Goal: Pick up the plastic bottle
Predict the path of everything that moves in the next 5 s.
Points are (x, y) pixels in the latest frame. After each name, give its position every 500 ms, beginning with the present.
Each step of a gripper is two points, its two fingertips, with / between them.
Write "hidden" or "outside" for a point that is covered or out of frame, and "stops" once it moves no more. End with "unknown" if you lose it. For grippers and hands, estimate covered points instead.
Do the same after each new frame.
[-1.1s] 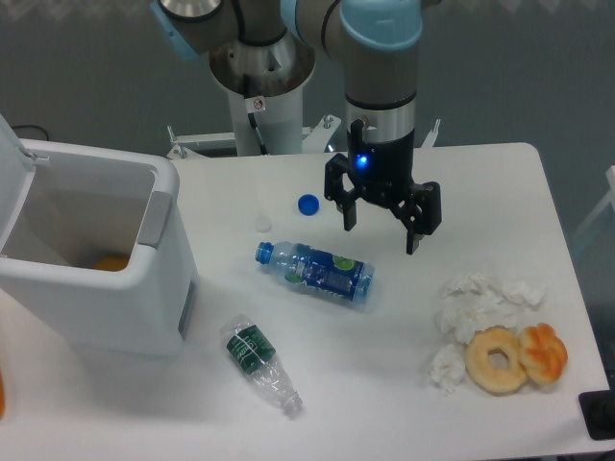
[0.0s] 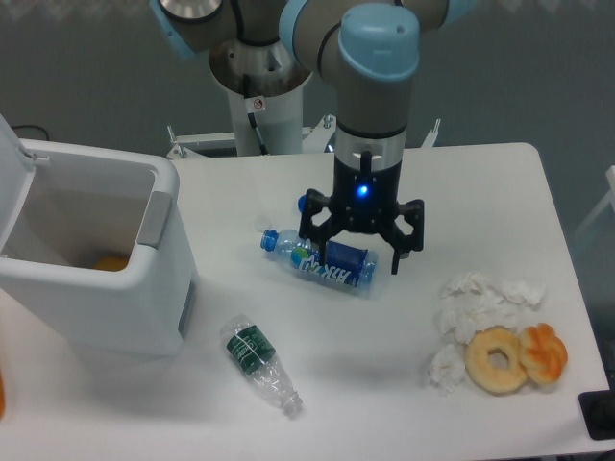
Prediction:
gripper: (391, 270)/(325, 263) (382, 294)/(322, 307) (363, 326)/(306, 342) (315, 365)/(259, 377) (320, 372)/(264, 386) (336, 373)/(282, 388) (340, 389)/(287, 407) (330, 393)/(277, 409) (327, 394)/(275, 409) (321, 393)/(268, 407) (320, 394)/(269, 408)

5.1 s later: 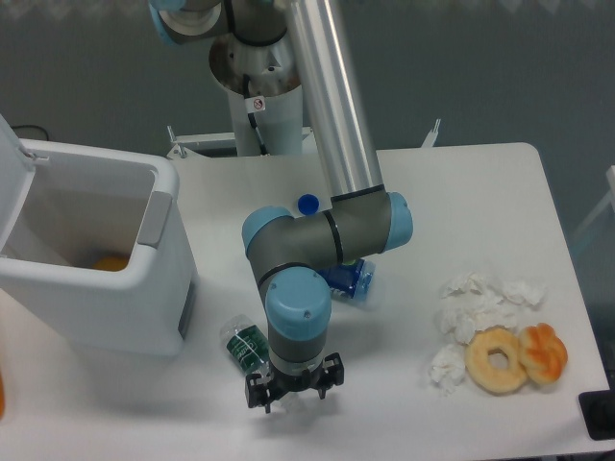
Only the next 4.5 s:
clear plastic bottle with green label: (260, 362) (260, 362) (260, 362) (262, 360) (266, 353) (265, 353) (265, 350) (280, 338) (311, 315) (332, 295)
gripper: (319, 394)/(269, 408) (319, 395)/(276, 407) (319, 395)/(277, 407) (312, 396)/(276, 406) (305, 397)/(276, 405) (302, 397)/(278, 403) (300, 396)/(278, 402) (305, 395)/(280, 398) (333, 374)/(308, 370) (344, 353)/(320, 346)

